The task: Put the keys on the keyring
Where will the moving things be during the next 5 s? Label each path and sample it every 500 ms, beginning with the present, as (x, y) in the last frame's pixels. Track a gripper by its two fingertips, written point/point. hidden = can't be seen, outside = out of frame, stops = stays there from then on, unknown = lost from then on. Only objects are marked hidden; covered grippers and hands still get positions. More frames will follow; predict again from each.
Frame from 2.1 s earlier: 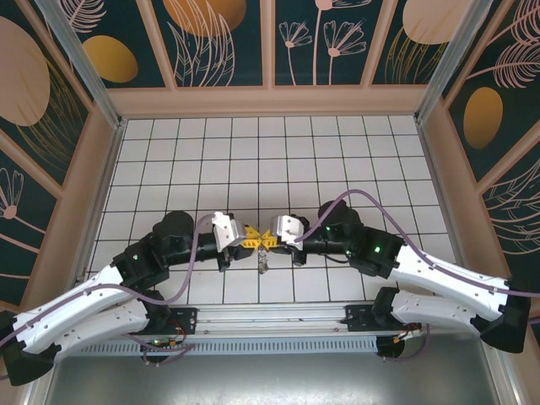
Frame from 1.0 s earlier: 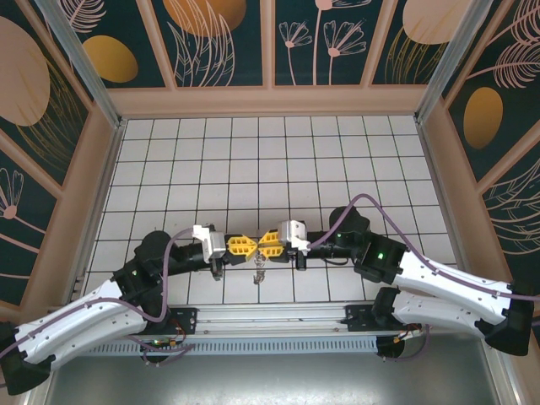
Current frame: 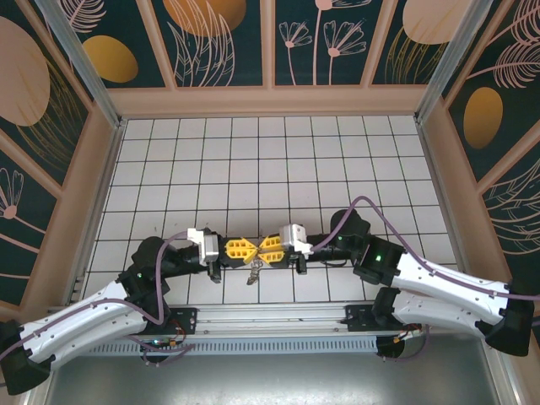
metal keyring holder: (256, 261) (257, 262) (258, 261) (261, 260) (261, 260) (258, 260) (256, 262) (256, 255) (261, 238) (281, 209) (293, 194)
small red key: (259, 252) (260, 253) (261, 252) (261, 251) (260, 252) (257, 256) (256, 256) (256, 249) (261, 233) (283, 206) (296, 196)
robot's left gripper: (256, 248)/(256, 248) (258, 250)/(258, 250) (257, 240)/(258, 244) (259, 246)/(259, 247) (256, 248)/(256, 248) (254, 250)/(254, 250) (253, 250)/(253, 250) (254, 245)/(254, 245) (254, 223)/(254, 223) (284, 197)/(284, 197) (299, 188)/(299, 188)
robot's right gripper: (259, 256)/(259, 250) (261, 253)/(261, 252) (262, 248)/(262, 248) (262, 251)/(262, 251) (264, 253)/(264, 246) (264, 259)/(264, 249) (259, 260)/(258, 249) (262, 253)/(262, 246) (278, 222)/(285, 211) (299, 209)/(326, 189) (316, 203)/(348, 189)

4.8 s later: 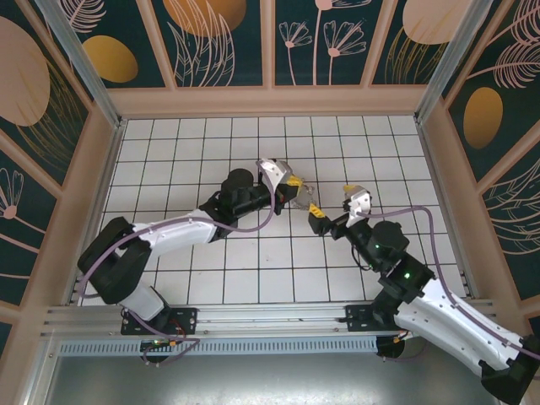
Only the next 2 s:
metal keyring holder: (296, 187) (289, 204) (274, 219) stops
small red key: (301, 188) (287, 209) (253, 226) (248, 229) (248, 229)
robot's left gripper: (300, 182)/(300, 182) (286, 210)/(286, 210) (263, 226)/(265, 228) (237, 215)/(260, 227) (175, 178)/(205, 177)
robot's right gripper: (312, 204)/(343, 188) (317, 204)/(348, 191) (315, 205)/(346, 191) (324, 198)/(357, 188) (361, 186)/(391, 187)

